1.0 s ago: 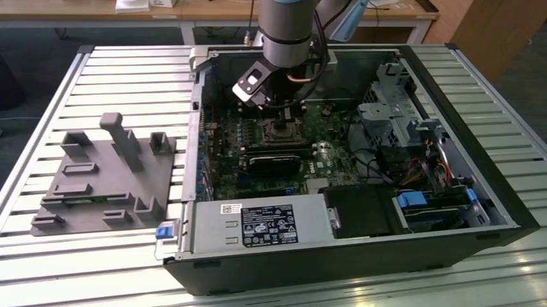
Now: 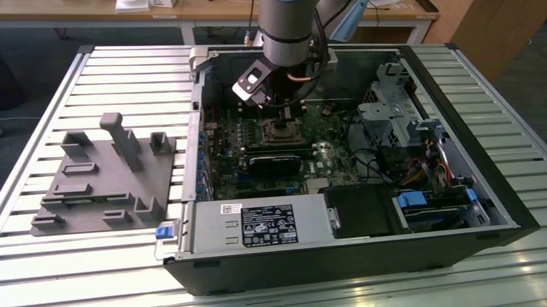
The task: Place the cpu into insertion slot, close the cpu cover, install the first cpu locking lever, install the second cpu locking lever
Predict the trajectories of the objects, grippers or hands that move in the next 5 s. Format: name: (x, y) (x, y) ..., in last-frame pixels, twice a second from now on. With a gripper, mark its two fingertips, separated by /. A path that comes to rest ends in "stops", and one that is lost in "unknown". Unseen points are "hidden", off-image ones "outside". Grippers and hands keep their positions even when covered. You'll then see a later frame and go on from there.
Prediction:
gripper: (280, 132)/(280, 132) (280, 131)/(280, 131) (280, 131)/(280, 130) (280, 130)/(280, 129) (280, 128)/(280, 127) (280, 126)/(280, 126) (281, 125)/(281, 125) (281, 124)/(281, 124) stops

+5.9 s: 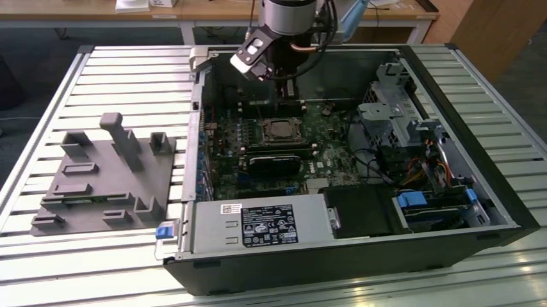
gripper: (282, 115)/(282, 115) (282, 112)/(282, 112) (283, 109)/(282, 108) (283, 105)/(283, 105) stops

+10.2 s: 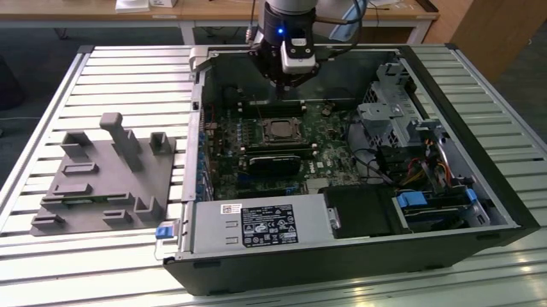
gripper: (280, 103)/(279, 103) (280, 103)/(279, 103) (280, 103)/(280, 103) (280, 103)/(280, 103) (280, 103)/(280, 103) (280, 102)/(280, 102) (280, 102)/(279, 102) (276, 103)/(276, 103) (274, 105)/(273, 105) (272, 108)/(272, 108) (269, 109)/(269, 109)

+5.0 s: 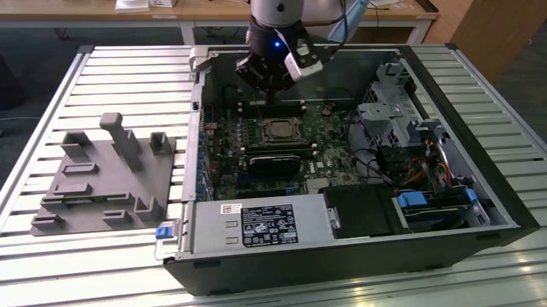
gripper: (269, 109)/(269, 109) (267, 109)/(267, 109) (265, 110)/(264, 110) (263, 111)/(263, 111) (259, 111)/(259, 111) (255, 112)/(255, 112) (251, 112)/(251, 112) (249, 110)/(249, 110) stops

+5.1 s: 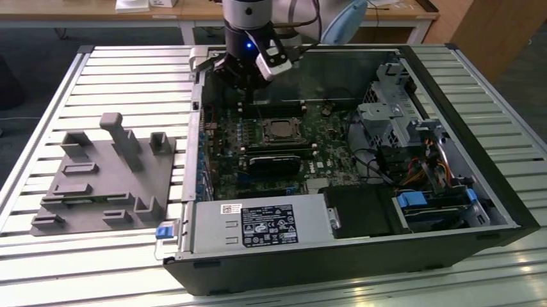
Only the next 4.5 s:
metal cpu locking lever: (259, 110) (261, 109) (263, 110) (267, 110) (270, 111) (274, 112) stops
gripper: (249, 106)/(249, 106) (254, 106)/(254, 106) (263, 105)/(262, 105) (269, 105)/(269, 105) (269, 104)/(269, 104) (272, 106)/(271, 106) (273, 107)/(272, 107) (274, 108)/(273, 108) (276, 109)/(276, 109) (278, 110)/(277, 110)

